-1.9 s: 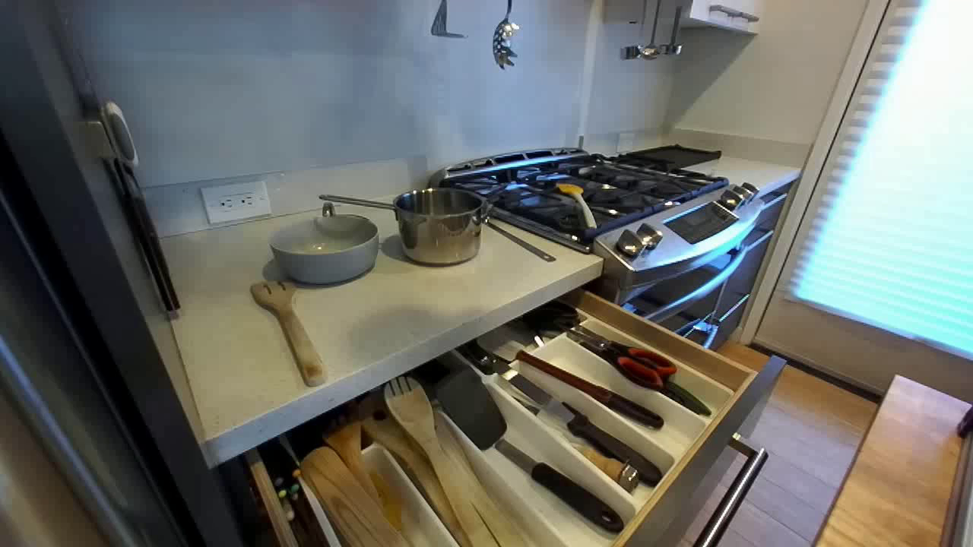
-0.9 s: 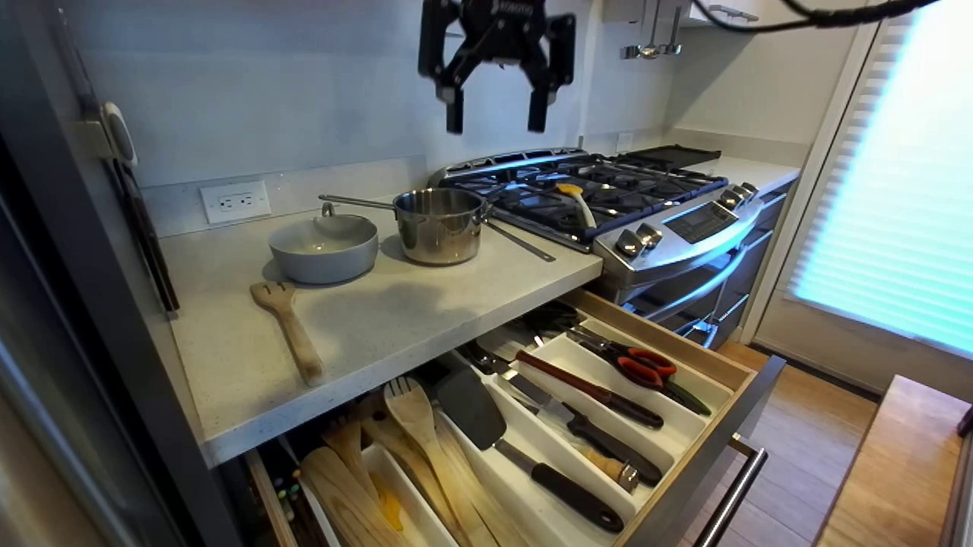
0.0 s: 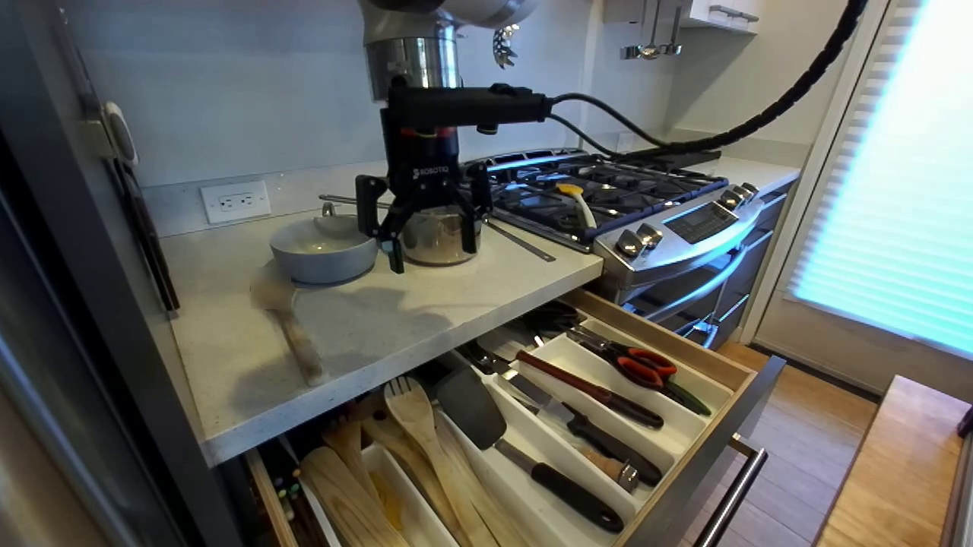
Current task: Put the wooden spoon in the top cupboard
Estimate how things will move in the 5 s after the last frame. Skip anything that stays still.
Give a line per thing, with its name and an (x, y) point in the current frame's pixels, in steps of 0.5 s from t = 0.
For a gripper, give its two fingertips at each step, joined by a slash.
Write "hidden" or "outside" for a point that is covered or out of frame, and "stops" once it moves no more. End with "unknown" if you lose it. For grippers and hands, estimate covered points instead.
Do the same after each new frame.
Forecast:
slotted wooden spoon: (290, 328) (290, 328) (290, 328) (290, 328) (294, 328) (287, 324) (253, 297) (294, 189) (346, 70) hidden hidden
gripper: (469, 252)/(404, 271) (374, 255)/(307, 273) (335, 290)/(278, 310) (333, 330)/(276, 347) (318, 341)/(288, 349) (304, 335)/(284, 340) (266, 304)/(244, 307) (292, 219)/(267, 216) (355, 97)/(329, 85) outside outside

